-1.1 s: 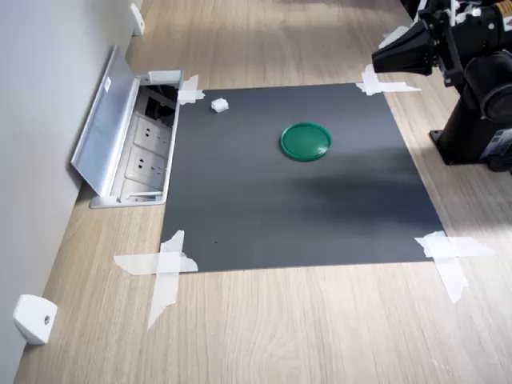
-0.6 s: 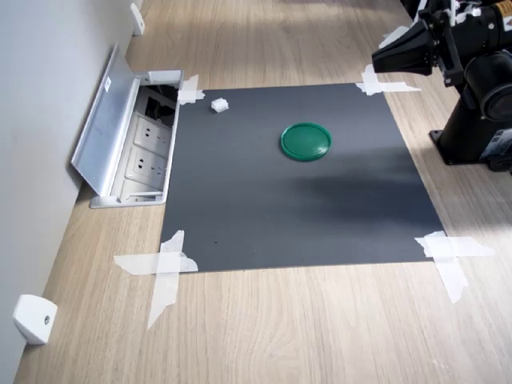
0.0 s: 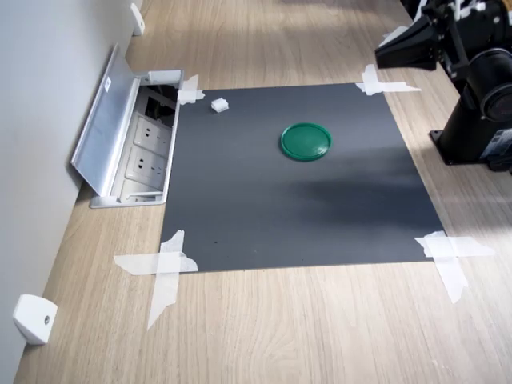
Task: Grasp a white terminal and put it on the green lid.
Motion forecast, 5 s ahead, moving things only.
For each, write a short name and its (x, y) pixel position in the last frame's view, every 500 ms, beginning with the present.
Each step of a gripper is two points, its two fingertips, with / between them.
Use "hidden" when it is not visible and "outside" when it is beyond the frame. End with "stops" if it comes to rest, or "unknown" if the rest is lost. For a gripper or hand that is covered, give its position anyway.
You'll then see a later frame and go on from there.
white terminal block: (220, 105) (220, 105) (220, 105) (220, 105) (220, 105) (220, 105) (220, 105) (220, 105) (220, 105) (219, 105) (226, 88)
black robot gripper: (375, 57)/(378, 62) (363, 41)/(366, 46) (311, 37)/(315, 42) (268, 27)/(277, 35) (233, 22)/(250, 40) (214, 43)/(232, 64) (207, 70)/(225, 90) (205, 86)/(224, 105) (211, 95)/(228, 111) (214, 99)/(225, 111) (221, 84)/(232, 94)

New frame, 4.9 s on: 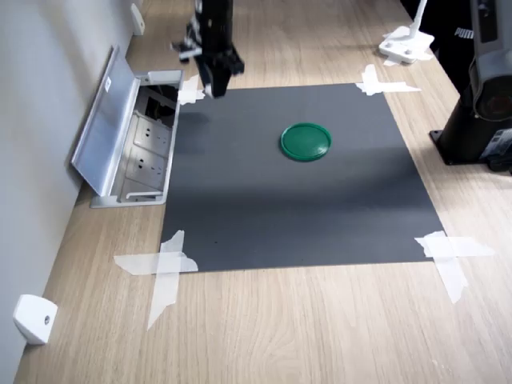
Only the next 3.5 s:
white terminal block: (213, 90) (277, 83) (310, 115) (309, 125) (306, 133) stops
black robot gripper: (209, 85)/(218, 95) (270, 78)/(285, 91) (302, 112)/(316, 122) (301, 122)/(316, 134) (294, 128)/(315, 142) (287, 67)/(305, 90) outside (370, 52)/(373, 58)

